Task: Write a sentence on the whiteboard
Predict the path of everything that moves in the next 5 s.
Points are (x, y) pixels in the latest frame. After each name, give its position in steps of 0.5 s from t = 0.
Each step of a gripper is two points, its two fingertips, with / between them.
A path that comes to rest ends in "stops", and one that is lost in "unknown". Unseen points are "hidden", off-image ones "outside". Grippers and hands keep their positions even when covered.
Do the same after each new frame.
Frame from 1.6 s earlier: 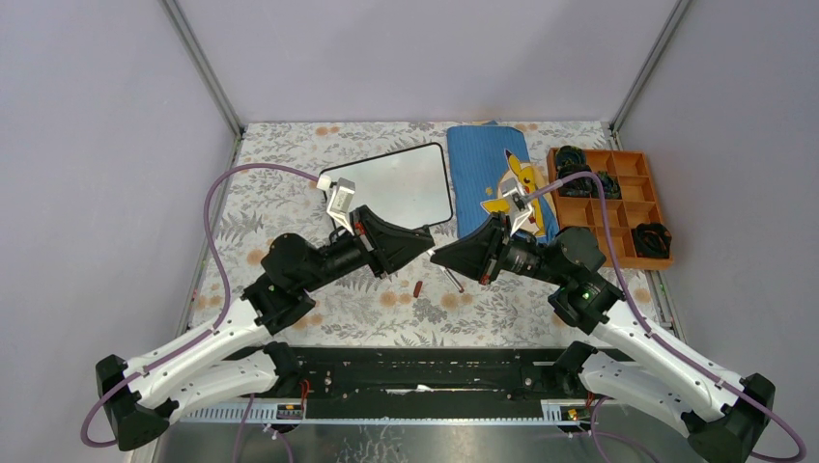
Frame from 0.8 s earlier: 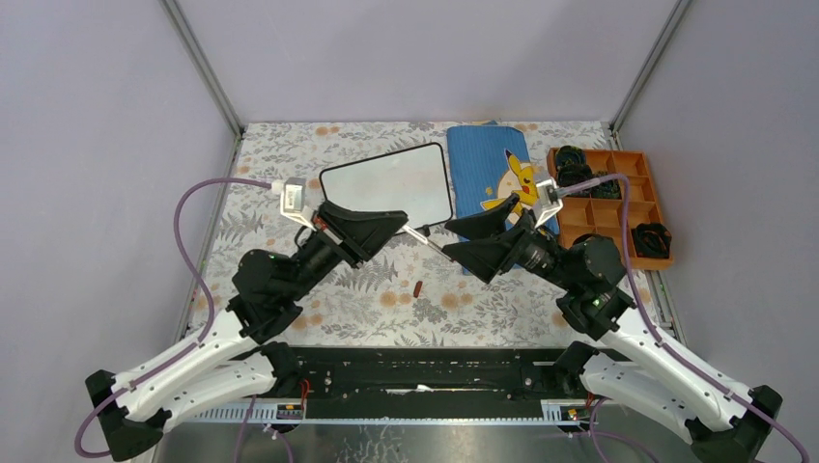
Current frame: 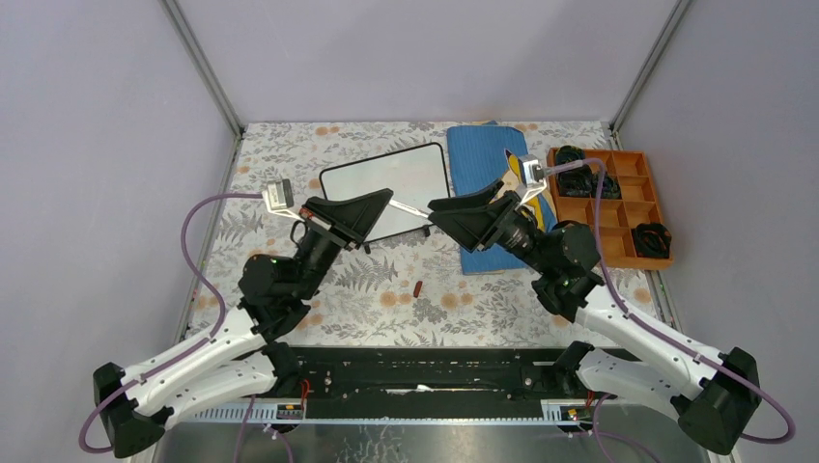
white marker pen: (415, 211) (414, 207) (413, 204) (412, 203) (412, 203) (412, 203) (411, 203) (411, 203) (411, 203) (416, 201) (449, 209)
robot's left gripper: (393, 192)/(393, 192) (391, 189)/(391, 189) (387, 187)/(387, 187) (387, 188)/(387, 188) (386, 188)/(386, 188) (386, 188)/(386, 188) (386, 188)/(386, 188) (386, 188)/(386, 188) (386, 188)/(386, 188) (373, 201)/(381, 198) (337, 217)/(373, 220)
robot's right gripper: (431, 213)/(431, 201) (424, 205)/(423, 197) (414, 205)/(414, 201) (412, 203)/(413, 199) (411, 201)/(411, 199) (412, 199)/(412, 197) (411, 198)/(411, 197) (410, 199)/(410, 197) (410, 199)/(410, 199) (427, 201)/(428, 200) (463, 202)/(466, 201)

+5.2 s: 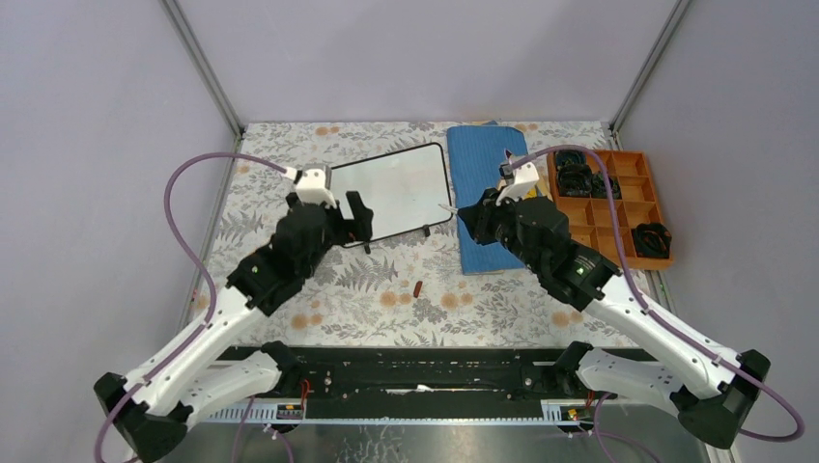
robot's left gripper: (338, 212)/(373, 212) (315, 210)/(343, 199) (316, 195)/(342, 185) (309, 192)/(333, 180) (314, 198)/(334, 186) (332, 217)/(354, 211) (353, 255)/(378, 251) (362, 254)/(378, 251) (365, 253)/(374, 251) stops

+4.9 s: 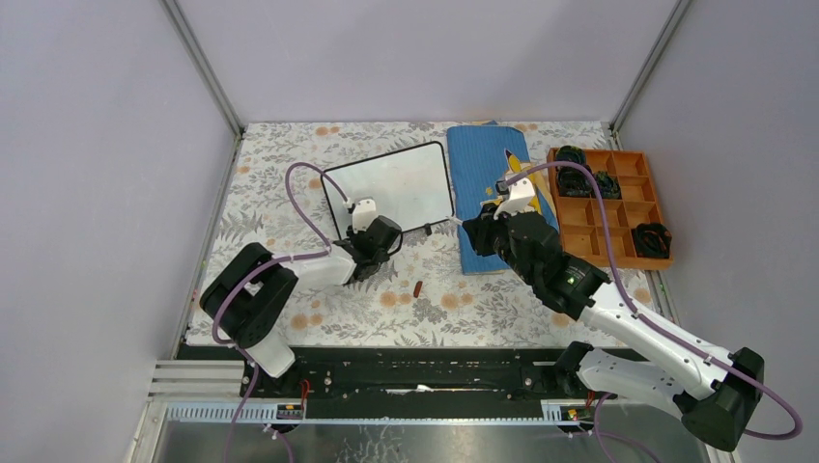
white marker pen: (472, 226) (473, 226) (473, 226) (474, 226) (475, 226) (470, 224) (451, 219) (438, 220) stops
robot's left gripper: (370, 251)/(378, 249) (370, 248)/(375, 247) (372, 246)/(374, 246) (377, 250)/(379, 249) (366, 256)/(391, 250) (319, 219)/(350, 209) (319, 203)/(339, 193) (319, 198)/(329, 191) (307, 193)/(320, 185) (273, 187)/(296, 171) (284, 208)/(305, 192)
robot's right gripper: (465, 222)/(469, 222) (467, 223)/(471, 222) (467, 223)/(471, 222) (467, 223)/(471, 222) (469, 222)/(473, 222) (469, 223)/(473, 222) (441, 212)/(445, 211) (425, 212)/(429, 211) (434, 215)/(438, 213) stops

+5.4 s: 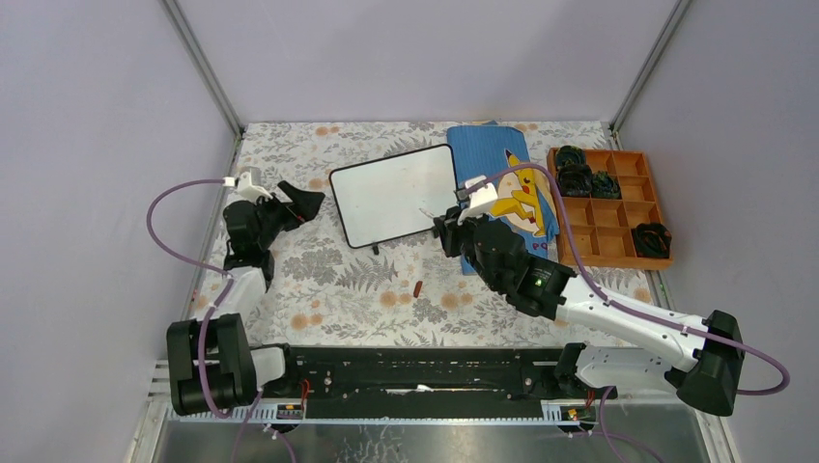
white marker pen: (443, 223) (443, 221) (441, 221) (436, 224) (431, 225) (426, 225) (422, 224) (420, 225) (409, 222) (388, 221) (379, 217)
robot's left gripper: (303, 200)/(323, 192) (313, 208)/(328, 202) (330, 217)/(342, 213) (339, 219)/(347, 216) stops
robot's right gripper: (436, 218)/(440, 217) (436, 217)/(439, 215) (435, 217)/(438, 215) (430, 219)/(434, 218) (420, 220)/(424, 219) (415, 220)/(419, 218) (413, 221)/(417, 219) (412, 220)/(415, 219) (405, 220)/(409, 218) (378, 215)/(381, 213) (368, 214)/(372, 212)

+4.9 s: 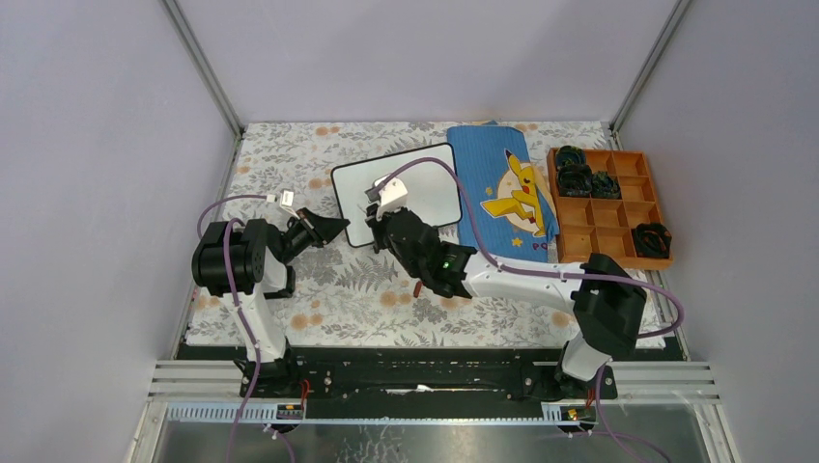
white marker pen: (379, 219) (379, 212) (376, 207) (375, 202) (375, 201) (375, 200) (373, 197) (372, 195) (374, 195) stops
robot's right gripper: (370, 213)/(374, 211) (372, 209)/(375, 208) (367, 203)/(371, 202) (368, 193)/(372, 192) (370, 194)/(374, 192) (367, 195)/(370, 194) (362, 191)/(365, 190) (364, 188)/(367, 187) (365, 192)/(369, 191) stops

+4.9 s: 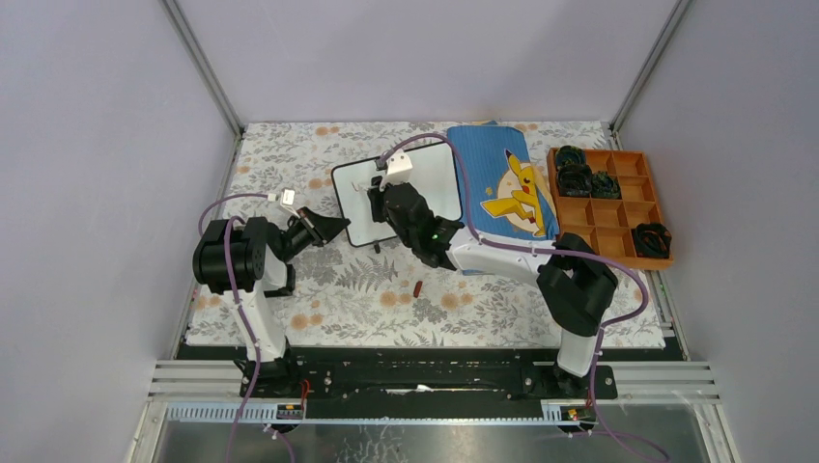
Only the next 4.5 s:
white marker pen: (380, 197) (381, 191) (381, 191) (379, 192) (379, 197) (380, 206) (384, 204) (391, 194) (399, 196) (392, 198)
robot's right gripper: (371, 191)/(374, 190) (372, 183)/(375, 182) (371, 183)/(375, 182) (371, 187)/(375, 187) (370, 190)/(373, 189) (370, 203)/(373, 202) (375, 207)/(379, 206) (388, 186)/(391, 185) (389, 191)/(392, 190) (382, 195)/(385, 194)

